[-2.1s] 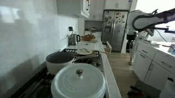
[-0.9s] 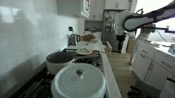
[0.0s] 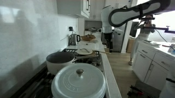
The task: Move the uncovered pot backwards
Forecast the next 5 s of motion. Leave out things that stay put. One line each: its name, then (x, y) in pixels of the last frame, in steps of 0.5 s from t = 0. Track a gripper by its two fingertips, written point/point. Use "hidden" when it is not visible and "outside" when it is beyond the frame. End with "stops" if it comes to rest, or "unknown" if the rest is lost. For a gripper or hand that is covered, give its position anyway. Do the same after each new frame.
gripper: (108, 48)/(111, 52) (105, 49)/(109, 52) (100, 52)/(104, 56) (93, 53)/(97, 57) (86, 53)/(89, 57) (80, 54)/(83, 58) (78, 55)/(81, 59) (77, 57)/(80, 60) (77, 57)/(80, 61) (79, 58)/(80, 59) (79, 58)/(80, 59)

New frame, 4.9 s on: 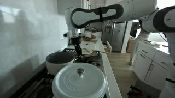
gripper: (79, 58)/(80, 59) (81, 57)/(82, 58) (85, 54)/(86, 56) (85, 54)/(86, 56) (84, 54)/(86, 58) (82, 58)/(84, 62) (80, 59)/(82, 63) (79, 58)/(81, 62) (80, 60)/(81, 61) (81, 61)/(81, 61) (81, 61)/(81, 61)

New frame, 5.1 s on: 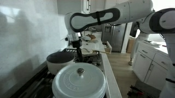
white saucepan with metal handle: (62, 62) (65, 62) (68, 61) (70, 61) (72, 61) stops
gripper: (81, 61)/(81, 61) (84, 60)/(84, 60) (86, 59)/(86, 59) (89, 60)/(89, 60) (94, 60)/(94, 60) (96, 60)/(96, 60) (94, 57)/(95, 60) (90, 56)/(93, 60) (89, 57)/(90, 60) (89, 58)/(89, 59) (89, 58)/(90, 59)

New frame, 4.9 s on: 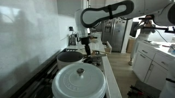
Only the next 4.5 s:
white saucepan with metal handle: (72, 61) (72, 61) (72, 61) (73, 60) (74, 60) (75, 60) (77, 60) (78, 60) stops
gripper: (89, 58)/(89, 59) (89, 58)/(90, 59) (90, 58)/(90, 59) (90, 58)/(91, 59) (91, 57)/(91, 59) (92, 57)/(92, 59) (94, 57)/(94, 58) (95, 57)/(96, 58) (96, 55)/(96, 57) (97, 51)/(97, 55)

